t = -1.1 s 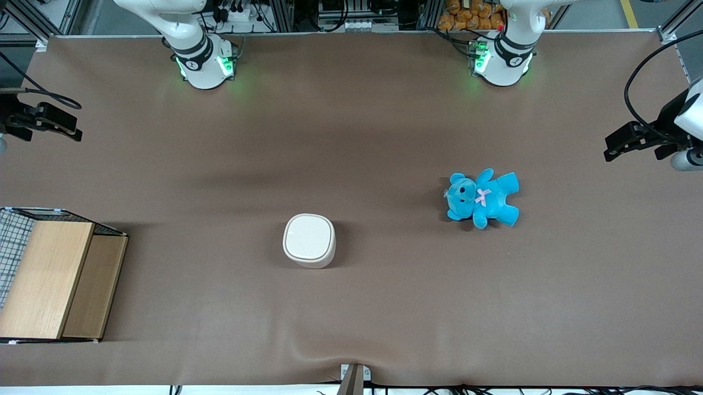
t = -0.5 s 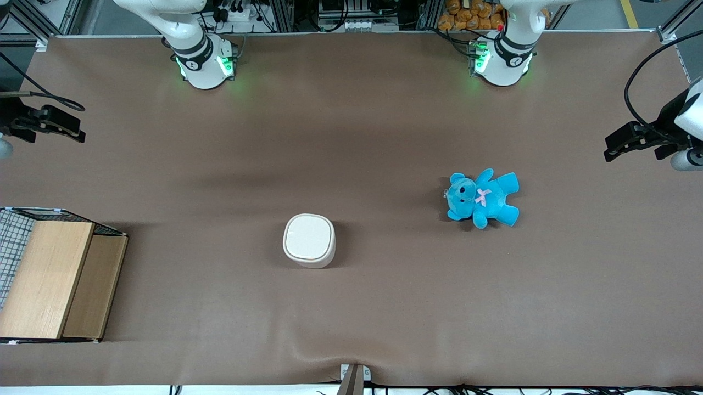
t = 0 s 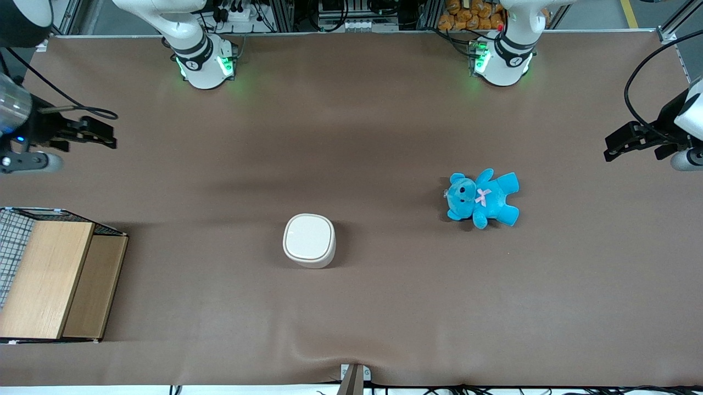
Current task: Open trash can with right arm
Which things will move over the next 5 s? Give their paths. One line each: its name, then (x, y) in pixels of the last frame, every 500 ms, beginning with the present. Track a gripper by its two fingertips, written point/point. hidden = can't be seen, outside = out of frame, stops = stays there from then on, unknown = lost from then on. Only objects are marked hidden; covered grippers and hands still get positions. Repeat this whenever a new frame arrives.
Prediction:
gripper: (71, 148)/(114, 145) (134, 170)/(171, 172) (205, 191)/(228, 196) (245, 213)/(247, 213) (276, 221)/(276, 221) (286, 221)/(287, 221) (285, 231)/(285, 231) (288, 234)/(288, 234) (292, 236)/(292, 236) (294, 235)/(295, 235) (297, 238)/(297, 238)

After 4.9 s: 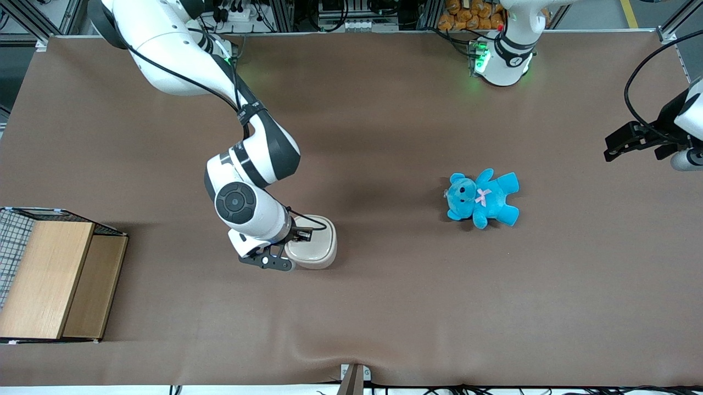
gripper: (297, 238)/(297, 238) (296, 238)/(296, 238) (300, 231)/(301, 232) (318, 227)/(318, 227) (320, 214)/(326, 218) (269, 198)/(296, 214) (180, 194)/(212, 207) (119, 183)/(156, 191) (93, 152)/(134, 157) (96, 130)/(136, 135) (65, 137)/(106, 142)

